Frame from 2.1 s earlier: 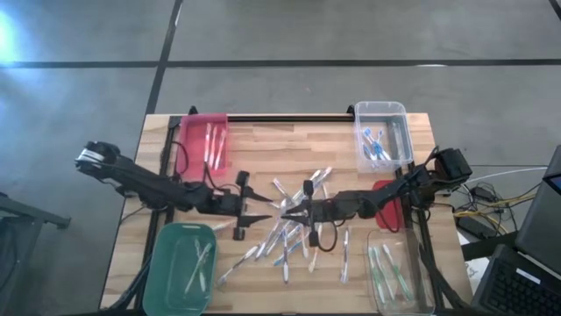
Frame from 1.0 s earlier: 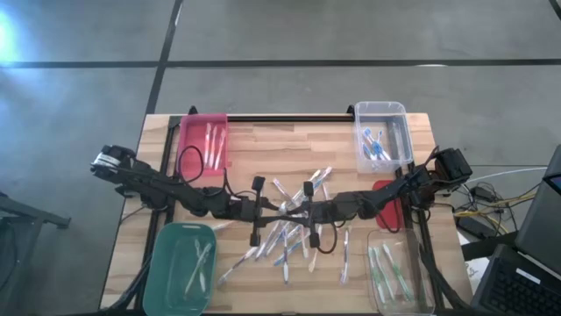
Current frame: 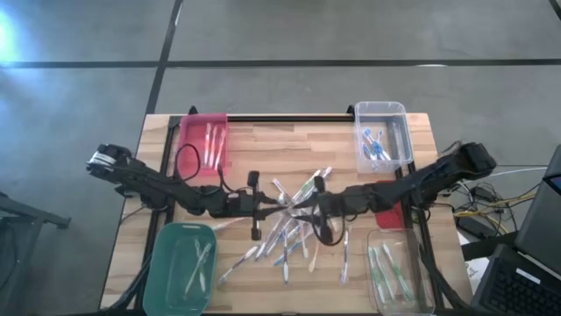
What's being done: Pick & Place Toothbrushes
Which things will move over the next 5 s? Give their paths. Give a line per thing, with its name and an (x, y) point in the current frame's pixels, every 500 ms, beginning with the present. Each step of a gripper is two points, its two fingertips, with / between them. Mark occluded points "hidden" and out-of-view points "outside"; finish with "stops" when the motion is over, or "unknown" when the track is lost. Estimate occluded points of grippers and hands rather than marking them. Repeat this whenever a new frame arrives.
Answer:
green and white wrapped toothbrush: (279, 210) (258, 176) (240, 178) (227, 209) (212, 234) (196, 260) (191, 265) (188, 265) (190, 266) (193, 268) (196, 267)
robot's left gripper: (288, 204)/(288, 206) (260, 163)/(261, 165) (248, 176)/(249, 177) (232, 206)/(233, 206) (220, 232)/(221, 233) (203, 253)/(205, 253) (188, 253)/(190, 254) (191, 253)/(192, 253) (192, 254)/(193, 254) (195, 256)/(196, 257) (194, 257)/(197, 258)
robot's right gripper: (294, 217)/(293, 208) (315, 206)/(315, 195) (325, 186)/(327, 176) (334, 157)/(338, 145) (344, 155)/(348, 145) stops

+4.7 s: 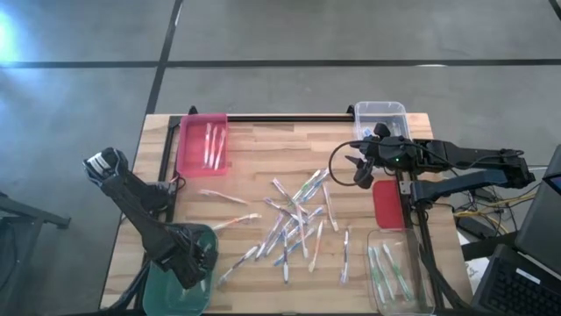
robot's left gripper: (195, 256)/(196, 257) (194, 256)/(198, 258) (196, 255)/(201, 257) (209, 244)/(213, 246) (231, 198)/(233, 204) (265, 194)/(265, 201) (260, 169)/(261, 176) (231, 158)/(232, 165) (229, 157)/(230, 164) (227, 155)/(228, 162) (217, 144)/(220, 150)
robot's right gripper: (345, 157)/(350, 147) (345, 157)/(350, 146) (345, 157)/(350, 147) (345, 157)/(350, 147) (345, 157)/(350, 146) (345, 157)/(349, 147) (345, 157)/(350, 147) (345, 148)/(350, 138) (347, 143)/(351, 135) (349, 134)/(354, 125) (348, 125)/(355, 113)

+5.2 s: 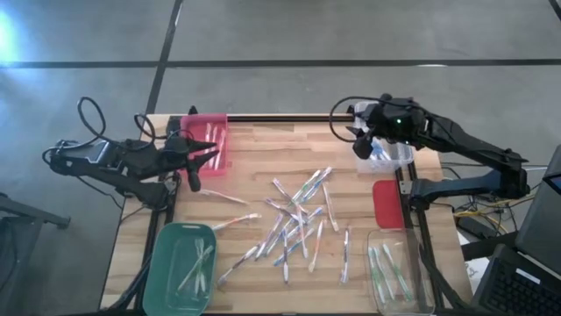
robot's right gripper: (346, 128)/(353, 116) (343, 129)/(350, 116) (339, 139)/(342, 127) (353, 139)/(356, 128) (360, 130)/(364, 120) (361, 121)/(367, 113) (338, 115)/(345, 106) (323, 126)/(327, 118) (329, 152)/(334, 146) (338, 169)/(342, 162) (368, 194)/(375, 189)

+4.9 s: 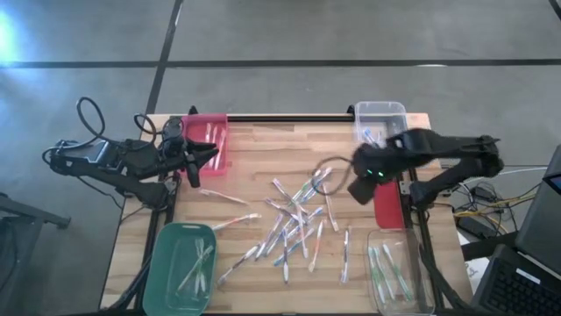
robot's left gripper: (217, 145)/(219, 150) (217, 145)/(219, 150) (217, 145)/(219, 150) (217, 146)/(219, 150) (219, 147)/(222, 152) (224, 149)/(226, 154) (230, 154)/(233, 158) (238, 159)/(241, 164) (247, 166)/(250, 171) (255, 174)/(259, 179) (272, 182)/(275, 186)
robot's right gripper: (360, 186)/(366, 180) (383, 218)/(389, 214) (392, 240)/(401, 234) (388, 251)/(397, 244) (388, 262)/(398, 255) (389, 264)/(400, 257) (391, 268)/(400, 262) (390, 269)/(398, 263) (386, 263)/(391, 255) (384, 264)/(390, 255) (389, 266)/(395, 259)

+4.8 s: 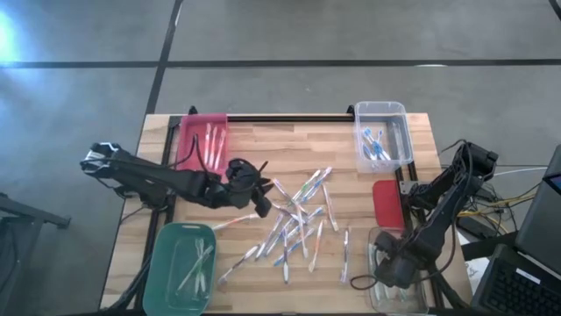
green and white wrapped toothbrush: (382, 272) (383, 272) (384, 271) (384, 271) (386, 270) (387, 268) (387, 264) (376, 247) (356, 227) (346, 215) (344, 211)
robot's left gripper: (270, 180)/(273, 184) (274, 174)/(277, 179) (268, 167)/(272, 173) (269, 168)/(272, 173) (269, 168)/(272, 173) (269, 168)/(272, 173) (269, 168)/(272, 173) (273, 183)/(275, 189) (279, 204)/(278, 211) (296, 210)/(294, 222) (325, 215)/(321, 230)
robot's right gripper: (388, 266)/(394, 259) (387, 270)/(393, 262) (387, 276)/(391, 268) (380, 280)/(385, 270) (379, 277)/(383, 269) (381, 273)/(381, 273) (387, 271)/(387, 271) (389, 247)/(389, 247) (357, 224)/(357, 224) (348, 212)/(348, 212) (346, 214)/(346, 214)

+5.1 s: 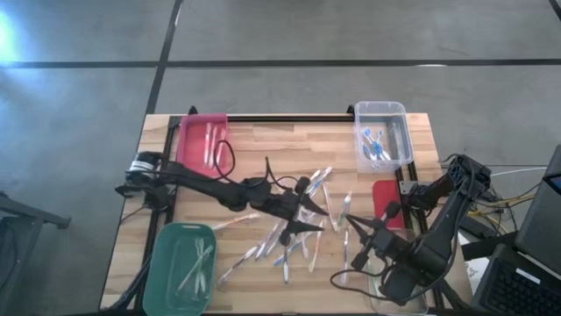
green and white wrapped toothbrush: (344, 212) (343, 212) (343, 212) (342, 212) (342, 210) (307, 193) (250, 186) (220, 206) (203, 233) (196, 247) (197, 254)
robot's left gripper: (329, 215)/(325, 230) (340, 209)/(336, 223) (346, 211)/(341, 225) (348, 214)/(345, 221) (346, 217)/(346, 219) (313, 201)/(313, 203) (243, 184)/(244, 186) (226, 211)/(227, 212) (205, 236)/(206, 236) (194, 260)/(195, 261) (186, 265)/(187, 265)
robot's right gripper: (346, 214)/(346, 214) (346, 215)/(346, 215) (345, 213)/(346, 213) (345, 213)/(345, 213) (345, 214)/(346, 213) (343, 221)/(350, 210) (341, 196)/(351, 185) (349, 172)/(361, 162) (352, 172)/(363, 164) (349, 175)/(361, 166) (346, 177)/(357, 168)

